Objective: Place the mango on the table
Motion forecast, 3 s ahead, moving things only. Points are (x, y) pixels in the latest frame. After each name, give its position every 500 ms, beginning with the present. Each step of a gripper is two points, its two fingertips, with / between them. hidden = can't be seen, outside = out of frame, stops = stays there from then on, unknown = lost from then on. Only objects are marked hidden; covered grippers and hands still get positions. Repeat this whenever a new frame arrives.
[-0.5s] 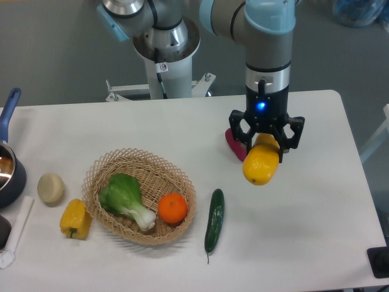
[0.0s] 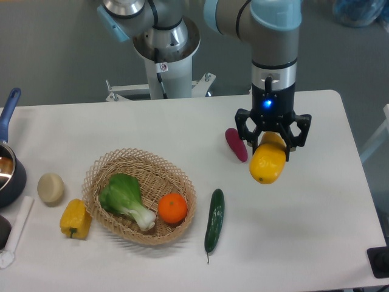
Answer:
yellow mango: (268, 159) (275, 158) (281, 158) (288, 158) (293, 156) (291, 160) (290, 162)
black two-finger gripper: (255, 150)/(286, 156) (264, 150)/(292, 157) (273, 149)/(298, 158) (281, 148)/(303, 158) (287, 148)/(308, 158) (285, 150)/(307, 161) (283, 151)/(306, 164)

